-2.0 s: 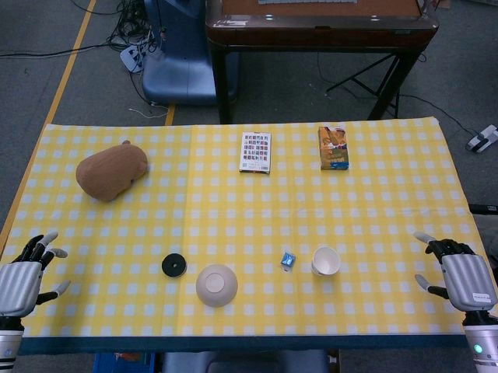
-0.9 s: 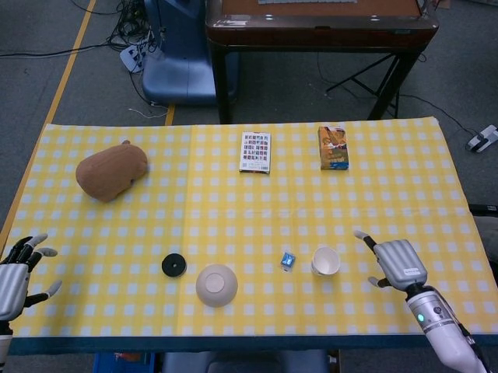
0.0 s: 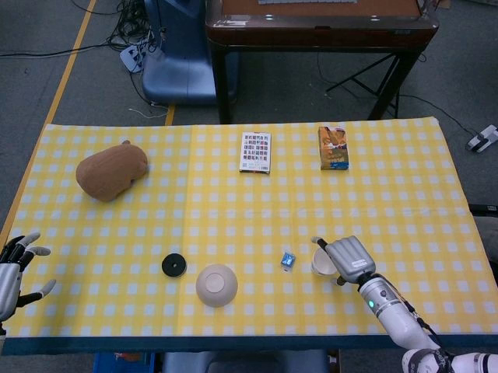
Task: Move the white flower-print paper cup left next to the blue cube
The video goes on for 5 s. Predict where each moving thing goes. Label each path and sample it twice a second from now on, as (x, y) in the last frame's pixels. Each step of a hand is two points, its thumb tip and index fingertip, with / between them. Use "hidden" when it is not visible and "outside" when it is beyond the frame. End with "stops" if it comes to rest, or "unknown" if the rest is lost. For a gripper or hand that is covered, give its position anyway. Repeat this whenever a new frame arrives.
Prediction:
white flower-print paper cup: (325, 262) (325, 262) (326, 263) (331, 259) (337, 249) (338, 249) (345, 242) (345, 242) (345, 242) (345, 242) hidden
right robot hand: (331, 281)/(312, 239) (325, 277)/(309, 246) (327, 277)/(317, 255) (330, 268)/(331, 246) (340, 256)/(344, 236) (341, 257)/(344, 220) (340, 260)/(341, 219) (345, 262)/(336, 229) (343, 259)/(332, 232) (341, 259)/(328, 235) (339, 259)/(325, 237)

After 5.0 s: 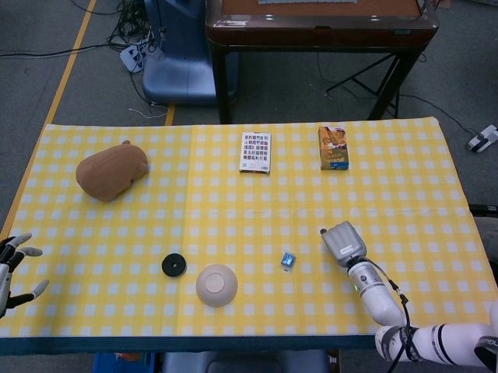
white flower-print paper cup: hidden hidden (333, 247) (307, 252) (293, 256) (288, 257) (285, 257) (282, 258) (285, 262) stops
right robot hand: (339, 259)/(325, 237) (339, 258)/(326, 237) (331, 259)/(322, 236) (306, 263)/(303, 239) (294, 266)/(289, 242) (288, 267)/(285, 243) (285, 267)/(282, 243) (283, 269)/(280, 245) (287, 271)/(285, 247) (296, 270)/(292, 224) (334, 274)/(325, 245)

